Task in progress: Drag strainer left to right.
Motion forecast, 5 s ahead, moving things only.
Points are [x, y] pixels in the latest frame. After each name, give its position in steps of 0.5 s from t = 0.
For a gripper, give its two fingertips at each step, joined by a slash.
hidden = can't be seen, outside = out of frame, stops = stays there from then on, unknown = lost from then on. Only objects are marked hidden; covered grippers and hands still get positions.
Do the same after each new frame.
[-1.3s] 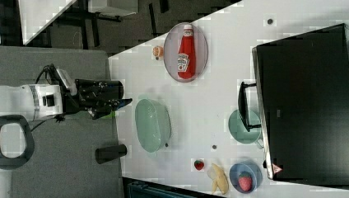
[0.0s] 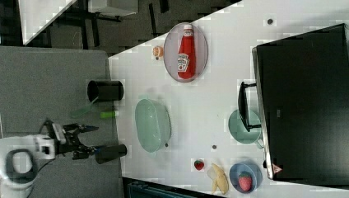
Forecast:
green oval strainer: [153, 125] [153, 125] [153, 125] [153, 125] [155, 125] [159, 124] [163, 123] [169, 121] [177, 120] [189, 120] [201, 119]
robot gripper: [99, 128]/[104, 147] [119, 123]/[123, 142] [138, 118]/[141, 137] [154, 115]/[157, 134] [163, 112]/[166, 133] [167, 111]/[170, 132] [172, 110]/[173, 132] [178, 108]/[180, 130] [186, 105]/[189, 128] [199, 104]/[202, 128] [212, 104]/[214, 129]

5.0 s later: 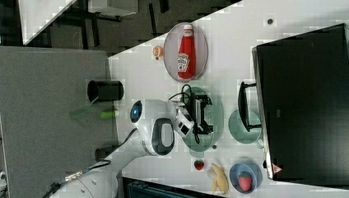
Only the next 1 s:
robot gripper: [213, 104]/[215, 129] [204, 104]/[208, 129] [195, 104]/[201, 129]

